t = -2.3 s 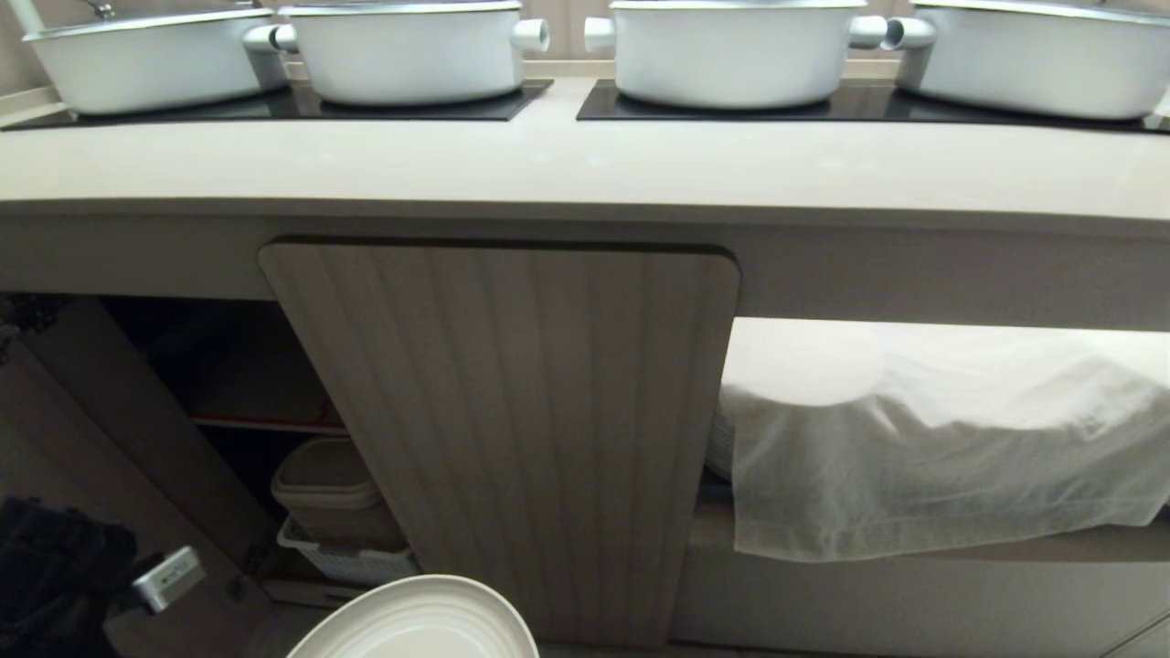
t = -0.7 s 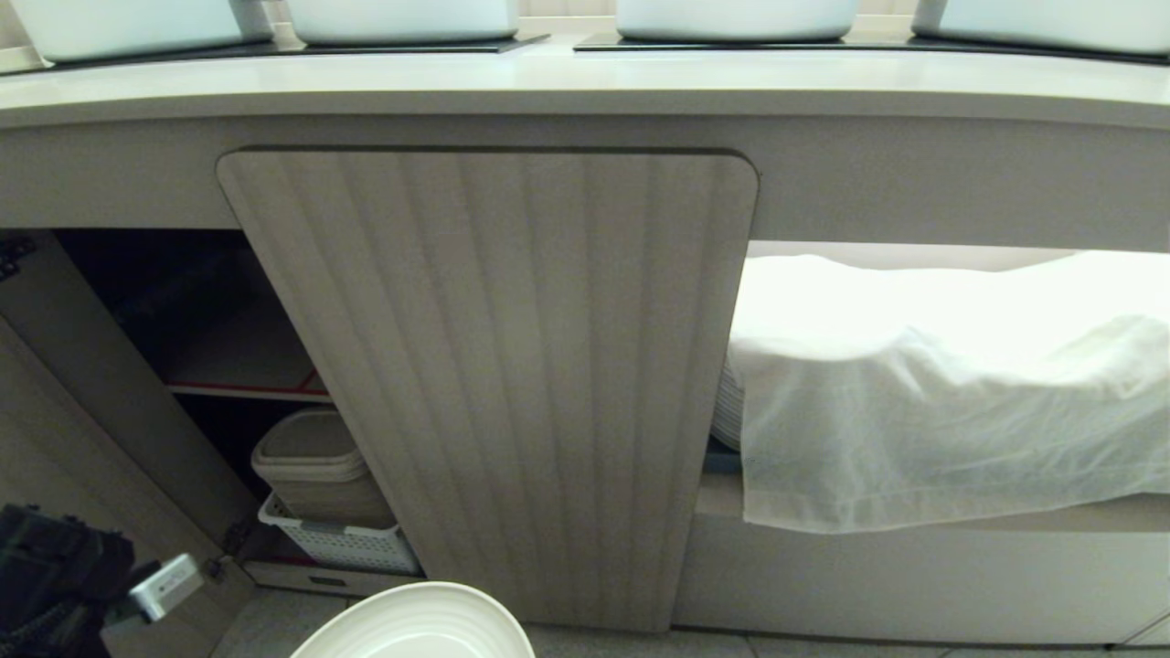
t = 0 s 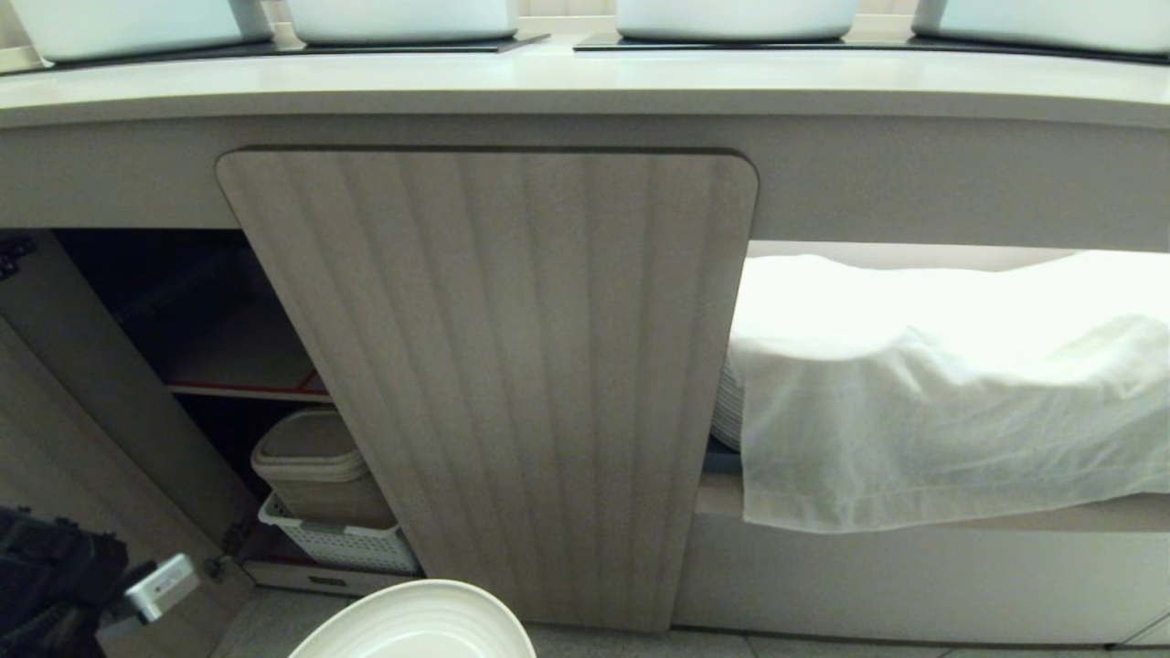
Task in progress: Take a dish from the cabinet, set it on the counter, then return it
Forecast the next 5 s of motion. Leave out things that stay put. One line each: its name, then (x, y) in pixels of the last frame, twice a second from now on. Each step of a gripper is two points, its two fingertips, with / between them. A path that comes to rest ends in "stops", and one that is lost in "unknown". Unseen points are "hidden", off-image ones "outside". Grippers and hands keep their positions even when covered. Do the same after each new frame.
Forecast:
cream plate: (415, 645) (415, 648) (415, 649) (415, 648) (417, 648) (419, 649) (419, 649) (419, 647) (417, 646) (388, 638) (378, 602)

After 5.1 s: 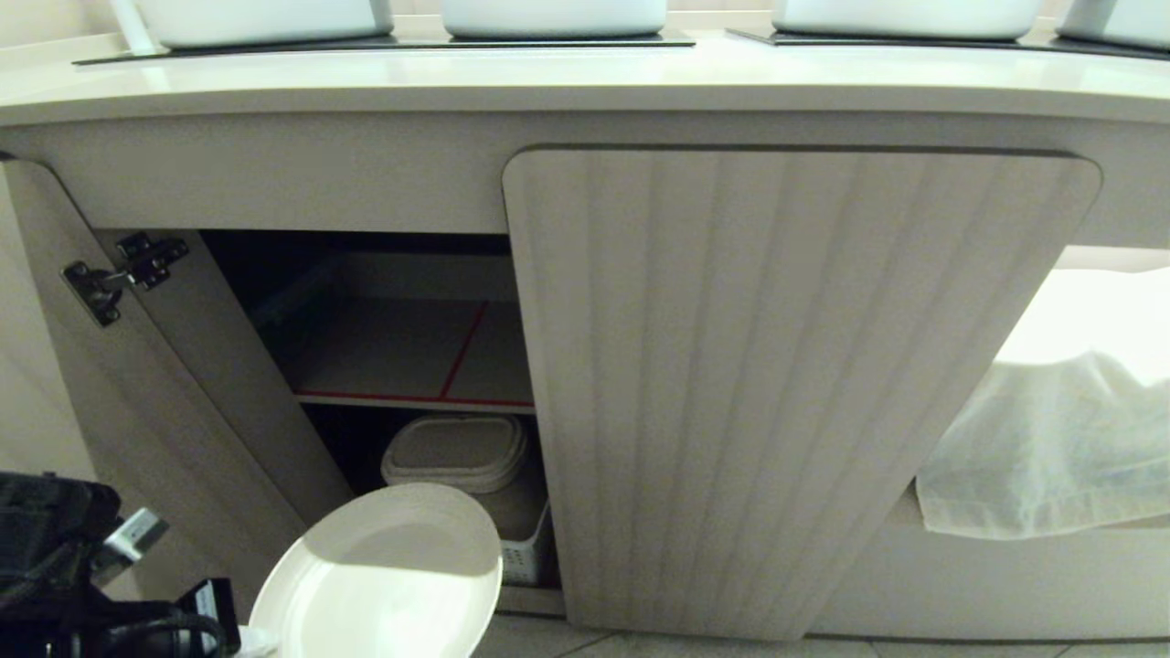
cream plate: (377, 590) (396, 511) (419, 450) (431, 423) (429, 403) (433, 386) (443, 372) (453, 357) (463, 355) (468, 340) (470, 338)
robot's left gripper: outside/(261, 655) (299, 558)/(304, 553) (337, 479)/(341, 476) (353, 460)/(357, 457) (356, 435)/(360, 432) (359, 414)/(362, 411) (382, 405)/(385, 402) (395, 390)/(398, 387) (409, 387)/(411, 384) (415, 372)/(417, 369) (418, 371)/(420, 367)

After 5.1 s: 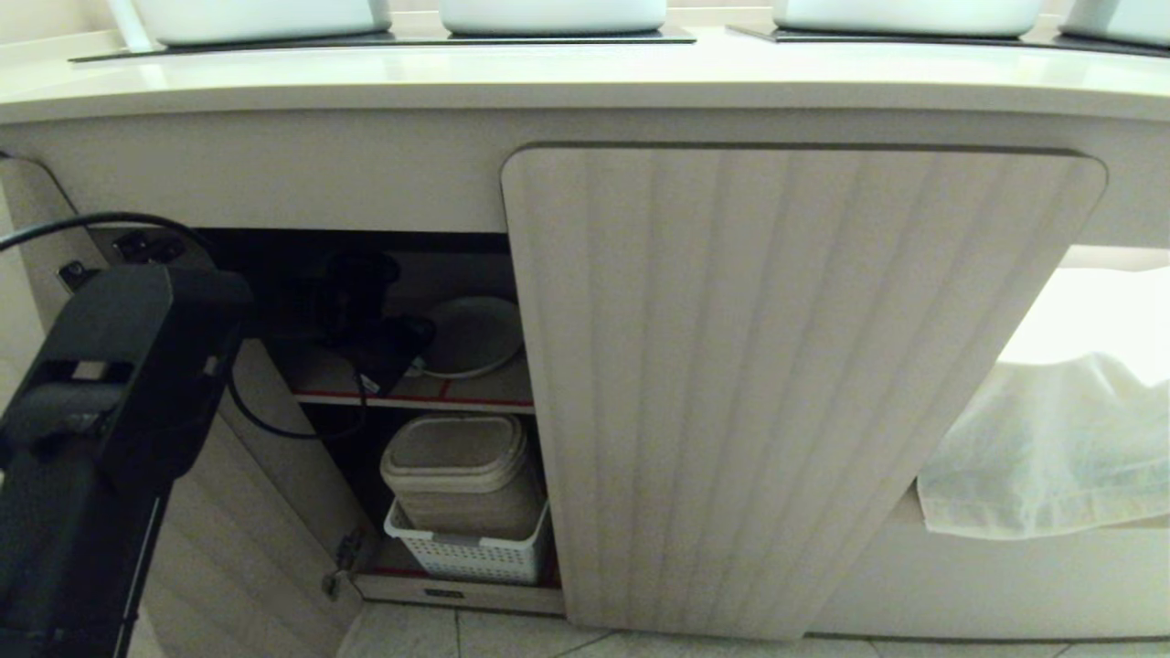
robot's left gripper: (418, 371)/(420, 368) (420, 371)/(422, 368) (427, 372)/(430, 369) (424, 377)/(426, 374) (424, 376)/(426, 373) (419, 381)/(430, 367) (407, 389)/(439, 351) (398, 402)/(441, 354) (388, 404)/(437, 354) (375, 398)/(431, 353) (367, 369)/(428, 334)

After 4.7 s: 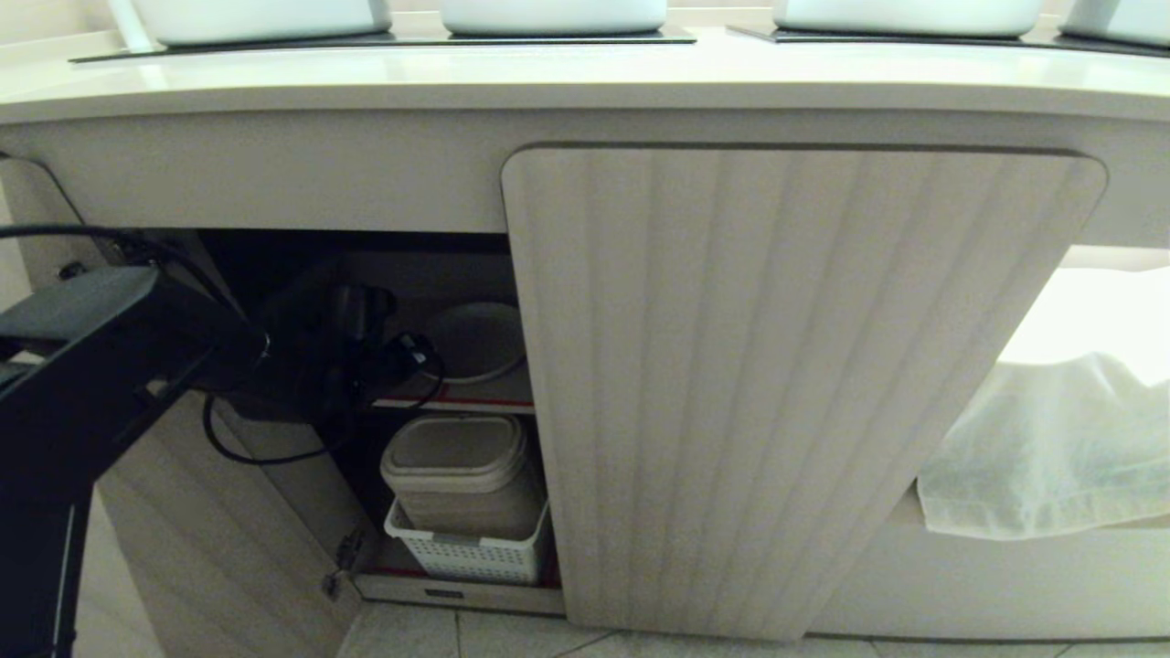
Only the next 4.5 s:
robot's left gripper: (373, 387)/(431, 346) (361, 361)/(425, 331) (351, 350)/(422, 329) (348, 346)/(422, 329) (360, 350)/(411, 338) (378, 356)/(380, 356) (361, 381)/(364, 381) (330, 394)/(333, 394) (295, 422)/(298, 422) (276, 470)/(279, 470)

